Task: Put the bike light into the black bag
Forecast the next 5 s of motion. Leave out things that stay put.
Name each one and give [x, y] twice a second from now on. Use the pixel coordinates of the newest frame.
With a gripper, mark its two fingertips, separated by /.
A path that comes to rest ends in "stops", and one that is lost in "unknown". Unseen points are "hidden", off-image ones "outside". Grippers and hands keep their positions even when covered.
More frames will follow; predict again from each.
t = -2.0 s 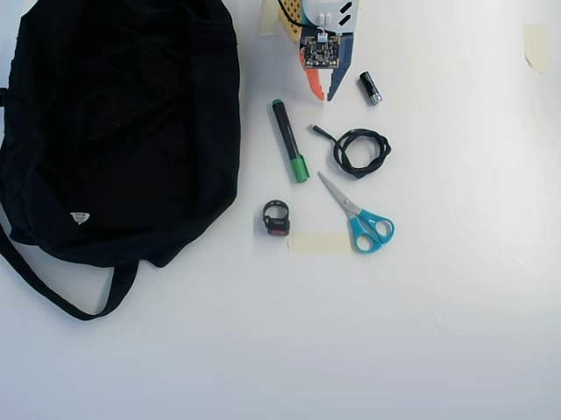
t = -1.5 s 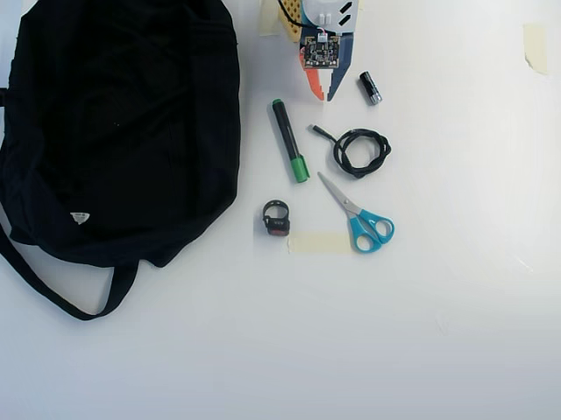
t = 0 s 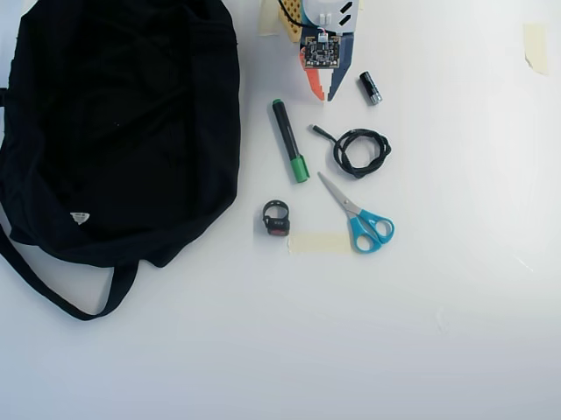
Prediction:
gripper: [330, 96]/[329, 97] [334, 99]/[334, 100] [360, 135]/[359, 135] [392, 204]/[392, 204] [367, 246]/[366, 246] [364, 249]/[364, 249] [354, 239]/[353, 239] [314, 214]/[314, 214] [294, 215]/[293, 215] [287, 218]/[286, 218] [288, 235]/[287, 235]

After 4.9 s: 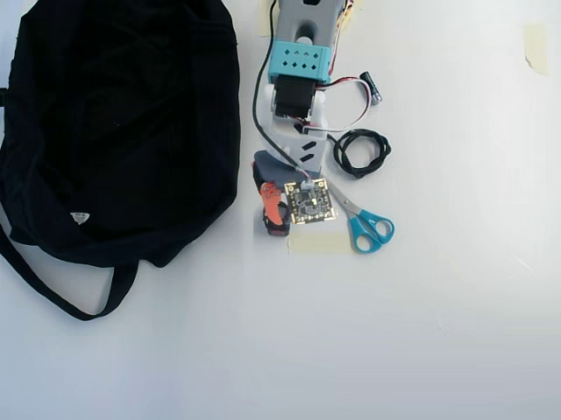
black bike light with ring strap: [276, 219] [276, 219] [276, 219] [276, 219] [276, 219] hidden hidden hidden [281, 220] hidden [326, 188]
gripper: [287, 234]/[287, 234] [288, 234]/[284, 237] [284, 222]/[265, 238] [284, 220]/[262, 240] [284, 223]/[261, 243] [278, 225]/[255, 244] [277, 229]/[258, 246] [277, 228]/[274, 231] [278, 228]/[277, 229] [284, 227]/[284, 227] [320, 199]/[319, 200]

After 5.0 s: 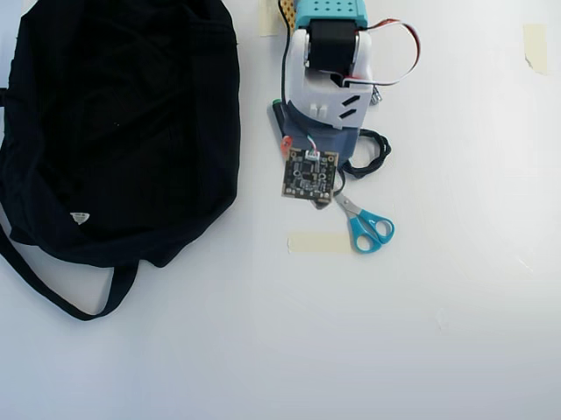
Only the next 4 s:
black bike light with ring strap: [326, 188] [316, 138] [189, 76] [148, 63] [134, 78] [129, 101] stops
gripper: [320, 199]/[319, 200] [316, 150]/[315, 151] [192, 76]/[191, 75] [108, 42]/[107, 41] [133, 69]/[91, 51] [301, 102]/[301, 102] [315, 104]/[315, 104] [317, 98]/[317, 98] [317, 95]/[316, 95]

